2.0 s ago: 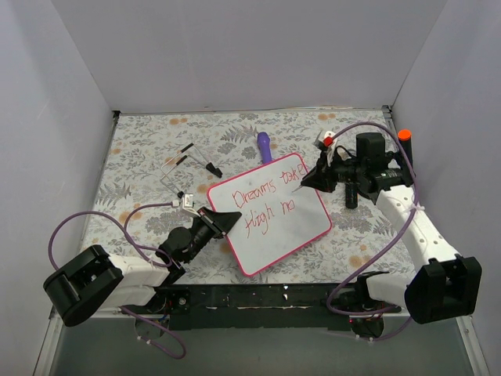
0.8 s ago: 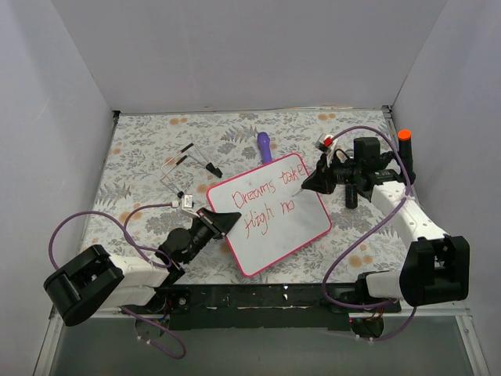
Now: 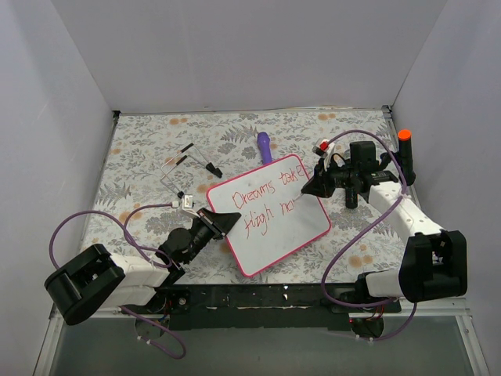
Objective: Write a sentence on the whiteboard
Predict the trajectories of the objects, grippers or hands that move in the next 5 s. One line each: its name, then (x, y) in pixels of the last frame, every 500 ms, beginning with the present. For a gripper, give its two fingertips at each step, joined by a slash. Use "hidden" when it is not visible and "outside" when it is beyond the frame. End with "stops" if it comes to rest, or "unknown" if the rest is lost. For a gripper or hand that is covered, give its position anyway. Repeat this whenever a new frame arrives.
pink-framed whiteboard: (269, 213) (269, 213) (267, 212) (267, 211) (267, 211) (267, 212) (269, 213) (269, 212) (264, 198) (259, 195) (256, 195)
white marker with red ink: (308, 191) (310, 196) (309, 186) (309, 183) (311, 190) (311, 184) (314, 173) (320, 180) (333, 186) (335, 194) (334, 205)
robot's left gripper: (239, 213)/(240, 212) (239, 213)/(240, 212) (238, 212)/(239, 212) (238, 212)/(239, 211) (238, 212)/(239, 212) (238, 212)/(239, 211) (239, 212)/(239, 212) (239, 212)/(239, 212) (236, 199)/(237, 199) (227, 186)/(228, 186) (227, 190)/(228, 190)
robot's right gripper: (301, 189)/(302, 188) (302, 194)/(303, 193) (302, 186)/(303, 185) (302, 182)/(303, 181) (304, 192)/(305, 190) (304, 183)/(305, 182) (307, 172)/(308, 171) (314, 177)/(315, 175) (328, 183)/(329, 181) (331, 196)/(332, 195) (329, 207)/(330, 206)

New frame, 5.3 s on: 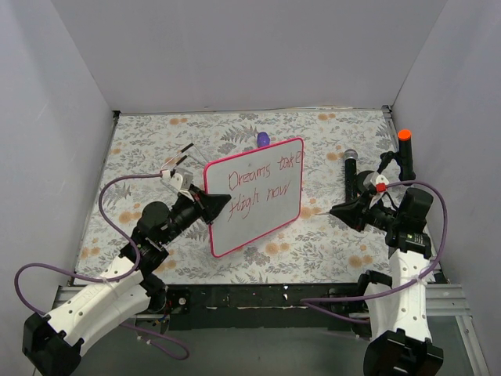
pink-framed whiteboard: (254, 195) (256, 193) (243, 177) (219, 150) (196, 124) (185, 125) (182, 134) (178, 143) (179, 148) stops
robot's left gripper: (229, 193)/(230, 194) (228, 196)/(229, 197) (226, 195)/(227, 196) (222, 164)/(224, 165) (180, 121)/(181, 121) (162, 135)/(163, 135) (159, 138)/(160, 139) (156, 156)/(156, 156) (156, 158)/(156, 158) (157, 154)/(158, 154) (157, 159)/(158, 159)

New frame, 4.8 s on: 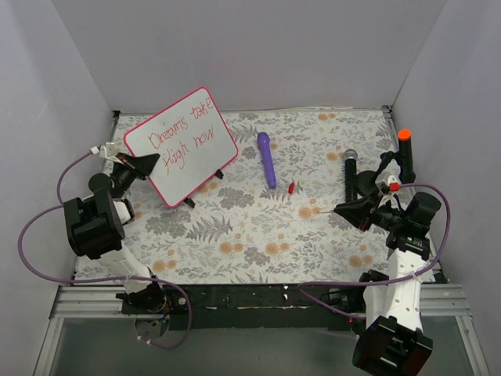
white marker with red ink: (337, 211) (337, 211) (337, 211) (337, 211) (336, 212) (335, 213) (335, 213) (338, 209) (345, 202) stops
robot's left gripper: (157, 155)/(158, 155) (156, 165)/(160, 166) (155, 170)/(163, 172) (149, 168)/(165, 172) (143, 166)/(165, 171) (128, 167)/(153, 167) (115, 181)/(140, 171) (130, 165)/(147, 151) (267, 193)/(285, 193) (282, 186)/(292, 188) (285, 185)/(291, 186)
robot's right gripper: (335, 207)/(336, 205) (335, 207)/(336, 205) (334, 207)/(335, 206) (334, 207)/(335, 206) (334, 208)/(335, 206) (333, 208)/(334, 207) (333, 209)/(334, 208) (336, 203)/(337, 201) (342, 198)/(343, 197) stops

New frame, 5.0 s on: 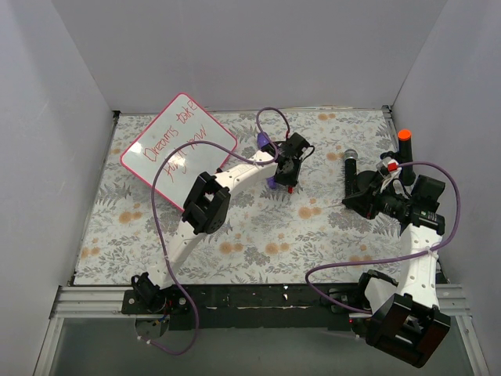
white marker with red ink: (345, 202) (345, 203) (344, 203) (343, 204) (343, 204) (332, 206) (319, 210) (307, 213) stops
red marker cap: (290, 188) (287, 191) (285, 193) (286, 193) (286, 192) (285, 201) (283, 213) (282, 223) (287, 229) stops
robot's left gripper: (285, 185)/(290, 186) (284, 191)/(289, 192) (283, 197)/(285, 198) (282, 195)/(287, 197) (285, 194)/(287, 195) (277, 208)/(279, 209) (277, 226)/(279, 228) (282, 223)/(284, 225) (285, 229)/(287, 231) stops
robot's right gripper: (343, 198)/(344, 197) (343, 199)/(344, 198) (343, 199)/(344, 198) (341, 199)/(342, 198) (341, 199)/(342, 198) (334, 201)/(335, 200) (314, 202)/(314, 201) (305, 208)/(305, 207) stops

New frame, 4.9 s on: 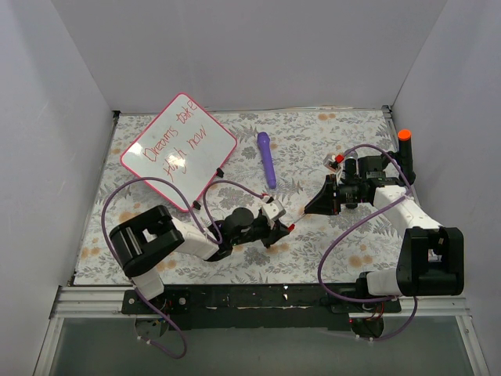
white marker with red ink: (306, 213) (307, 213) (307, 212) (305, 214) (308, 211) (307, 208) (300, 205) (298, 204) (302, 206) stops
red marker cap: (290, 229) (290, 230) (290, 228) (290, 227) (294, 225) (294, 222) (290, 221) (290, 220) (295, 219) stops
robot's left gripper: (288, 229)/(290, 232) (288, 230)/(289, 232) (288, 229)/(290, 231) (288, 228)/(290, 231) (293, 225)/(294, 227) (294, 221)/(295, 223) (286, 222)/(289, 226) (244, 202)/(267, 213) (212, 189)/(237, 191) (172, 158)/(199, 160) (162, 167)/(189, 168)
robot's right gripper: (304, 209)/(304, 207) (305, 208)/(305, 207) (305, 208)/(305, 207) (304, 210)/(304, 209) (302, 211)/(302, 210) (300, 210)/(300, 209) (294, 208)/(294, 207) (293, 201)/(296, 196) (305, 174)/(314, 163) (338, 161)/(363, 145) (341, 166)/(366, 151)

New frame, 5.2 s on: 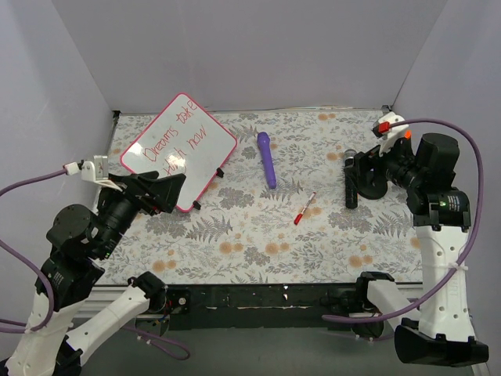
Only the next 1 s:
robot's right gripper: (344, 167)/(369, 151) (352, 169)/(384, 152) (355, 166)/(387, 155)

